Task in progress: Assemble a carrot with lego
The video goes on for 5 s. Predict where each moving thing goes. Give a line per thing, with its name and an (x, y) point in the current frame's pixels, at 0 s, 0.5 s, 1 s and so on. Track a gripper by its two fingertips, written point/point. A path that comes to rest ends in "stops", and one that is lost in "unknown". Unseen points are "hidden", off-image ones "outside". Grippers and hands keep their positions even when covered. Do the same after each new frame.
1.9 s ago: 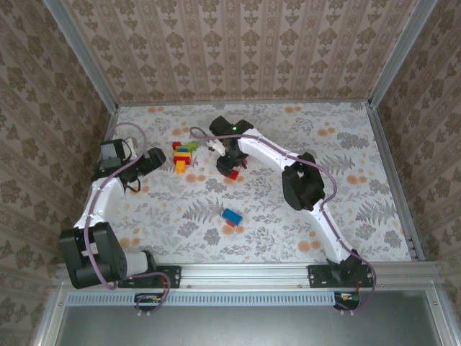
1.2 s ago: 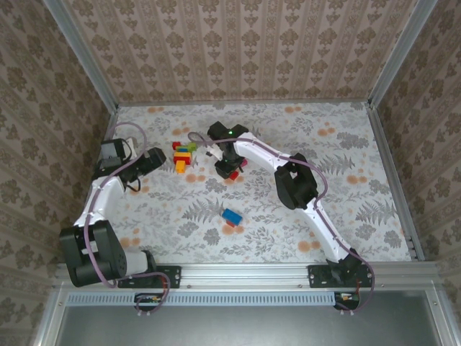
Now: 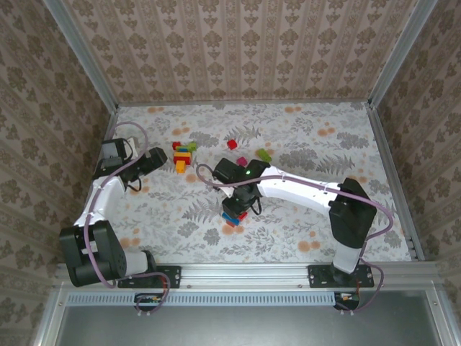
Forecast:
blue and red lego stack: (231, 218) (231, 219) (231, 219) (231, 219) (231, 221) (231, 221) (231, 221) (235, 217) (239, 212) stops
robot's right gripper: (230, 215)/(236, 209) (226, 217)/(232, 212) (226, 218)/(232, 213) (225, 219)/(230, 213) (225, 221)/(229, 215) (225, 223)/(229, 217) (226, 224)/(230, 218) (229, 215)/(234, 210) (232, 212)/(238, 206) (230, 210)/(241, 200) (228, 167)/(243, 158)

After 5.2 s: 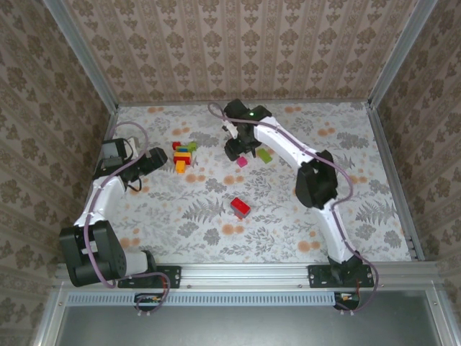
robot's right gripper: (231, 157)/(244, 149) (234, 163)/(246, 158) (236, 163)/(243, 160) (242, 172)/(248, 169) (240, 201)/(246, 196) (241, 201)/(246, 196) (239, 203)/(244, 198) (237, 206)/(242, 201) (236, 209)/(241, 204) stops

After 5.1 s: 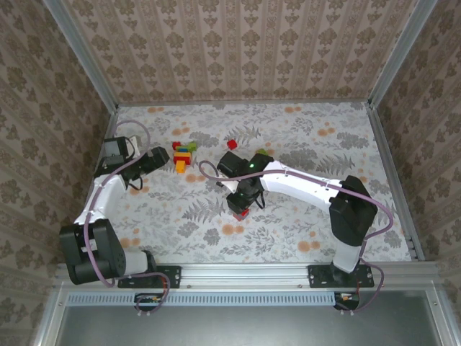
robot's left gripper: (147, 166)/(166, 155) (147, 166)/(166, 155) (147, 166)/(166, 155) (147, 165)/(166, 155) (185, 125)/(204, 125) (220, 130)/(239, 136) (222, 138)/(240, 145) (229, 142)/(240, 147) (232, 145)/(238, 148) (244, 160)/(249, 164) (270, 179)/(275, 184)
robot's right gripper: (234, 210)/(239, 204) (234, 211)/(239, 205) (233, 212)/(240, 205) (229, 212)/(242, 198) (254, 181)/(270, 167) (262, 187)/(279, 175) (262, 184)/(278, 173) (263, 184)/(278, 173) (270, 176)/(286, 167) (280, 168)/(297, 162) (308, 159)/(328, 156)

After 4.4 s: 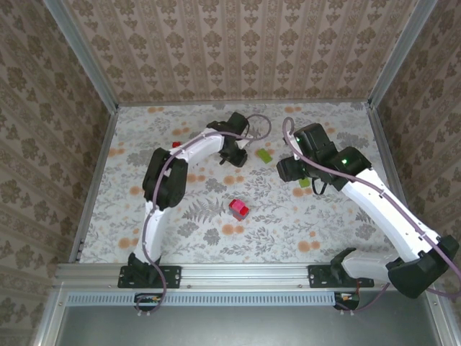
robot's left gripper: (238, 159)/(243, 162) (269, 176)/(274, 181) (269, 179)/(279, 189) (235, 146)/(252, 154) (216, 173)/(233, 186) (194, 179)/(215, 192) (209, 198)/(226, 210) (213, 204)/(230, 218) (216, 214)/(232, 229) (211, 214)/(227, 229) (210, 218)/(226, 232)
robot's right gripper: (280, 169)/(297, 162) (303, 160)/(322, 157) (310, 161)/(330, 159) (300, 165)/(319, 162) (263, 153)/(279, 148) (256, 153)/(270, 148) (256, 161)/(270, 155) (256, 163)/(268, 157) (259, 161)/(266, 158) (261, 165)/(266, 162) (248, 186)/(253, 182)

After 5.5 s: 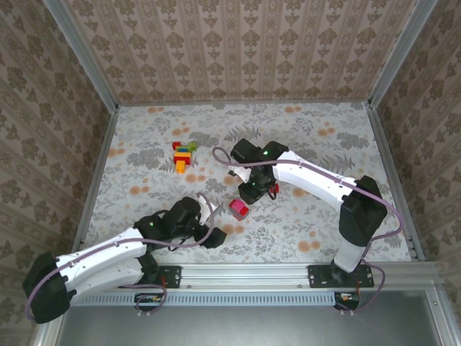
robot's right gripper: (246, 201)/(251, 196) (241, 206)/(247, 201) (240, 209)/(245, 204) (239, 211)/(245, 206) (239, 211)/(244, 206) (237, 209)/(242, 204) (237, 209)/(243, 203) (234, 206)/(243, 197) (233, 195)/(234, 194) (237, 202)/(238, 201) (239, 205)/(241, 204)

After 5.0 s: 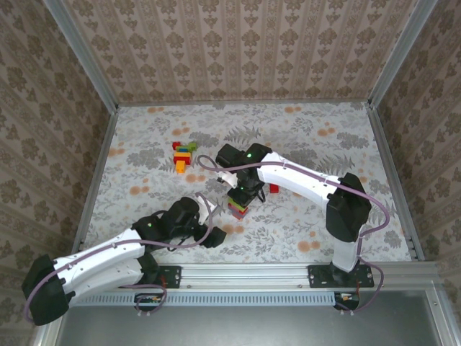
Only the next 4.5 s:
robot's right gripper: (239, 205)/(241, 204) (235, 199)/(237, 198) (233, 202)/(235, 201) (233, 203)/(234, 202) (234, 204)/(235, 203) (231, 199)/(233, 197) (249, 183)/(265, 173) (268, 191)/(285, 186) (266, 191)/(281, 187) (266, 187)/(277, 185)

